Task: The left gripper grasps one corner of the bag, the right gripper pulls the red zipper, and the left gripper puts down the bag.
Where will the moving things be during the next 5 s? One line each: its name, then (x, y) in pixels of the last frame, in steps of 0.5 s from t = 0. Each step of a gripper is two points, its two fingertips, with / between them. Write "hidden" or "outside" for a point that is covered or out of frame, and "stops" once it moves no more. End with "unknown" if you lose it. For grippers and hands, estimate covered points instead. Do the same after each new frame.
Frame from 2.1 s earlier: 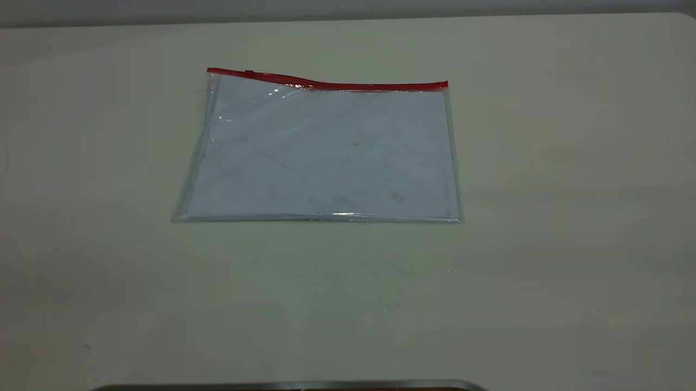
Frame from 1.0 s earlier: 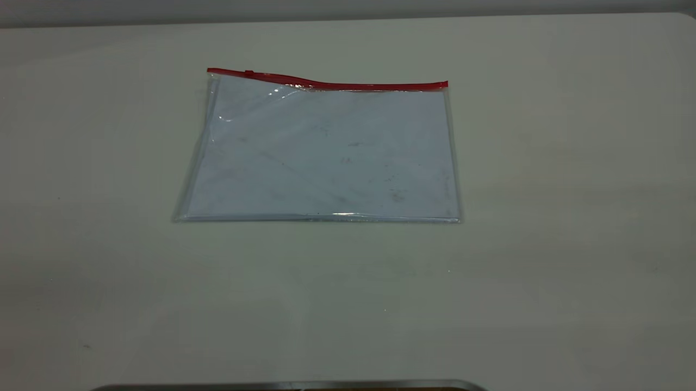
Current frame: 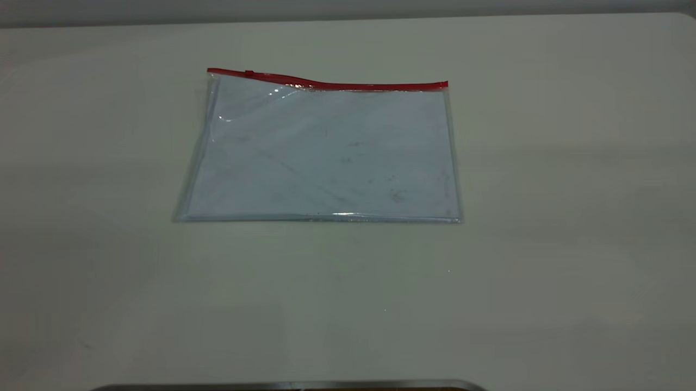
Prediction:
clear document bag with red zipper: (324, 151) (324, 151) (324, 151) (324, 151) (324, 151) (324, 151) (324, 150) (323, 146) (314, 150) (302, 185) (312, 195)
robot's left gripper: outside outside outside/(16, 23) (90, 64)/(123, 63) (164, 89)/(188, 85) (199, 103)/(219, 95) (236, 107)/(253, 100) (247, 102)/(249, 102) (254, 59)/(254, 59) (253, 97)/(253, 98) (271, 100)/(271, 102)
robot's right gripper: outside outside (486, 5)/(516, 3) (360, 50)/(388, 47) (361, 52)/(389, 49) (361, 58)/(389, 55) (363, 57)/(391, 54) (337, 14)/(363, 13) outside (304, 30)/(319, 24) (298, 63)/(313, 58)

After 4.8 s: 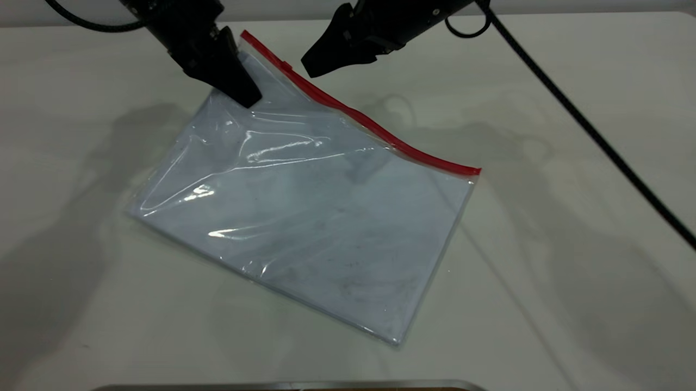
clear document bag with red zipper: (308, 193) (319, 197) (321, 196) (324, 195) (312, 184) (291, 166) (264, 139) (267, 106) (278, 107) (303, 138) (322, 162)
robot's left gripper: (262, 101)/(262, 102) (280, 96)/(280, 98) (281, 96)/(281, 98) (286, 90)/(286, 92) (288, 88)/(288, 90) (261, 56)/(261, 57) (260, 23)/(260, 24) outside outside (258, 1)/(259, 1) (281, 31)/(289, 25)
robot's right gripper: (304, 68)/(319, 62) (295, 64)/(310, 59) (295, 66)/(308, 63) (298, 68)/(307, 66) (302, 68)/(303, 68) (305, 68)/(306, 68) (322, 76)/(323, 75) (388, 101)/(390, 100) (440, 138)/(441, 137) (416, 83)/(428, 80) outside

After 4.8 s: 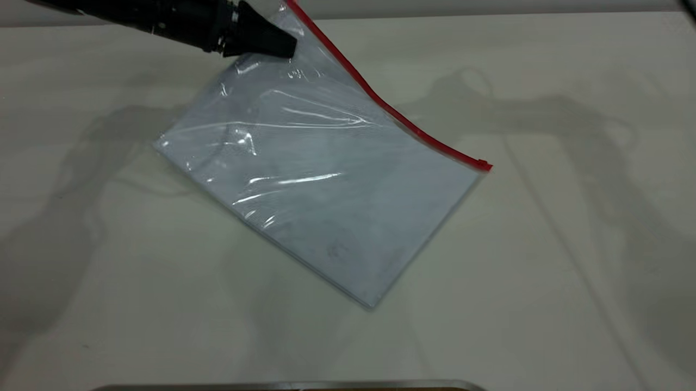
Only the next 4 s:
clear document bag with red zipper: (321, 159) (324, 170) (325, 177) stops
robot's left gripper: (292, 50)/(298, 48) outside outside outside outside outside outside outside outside

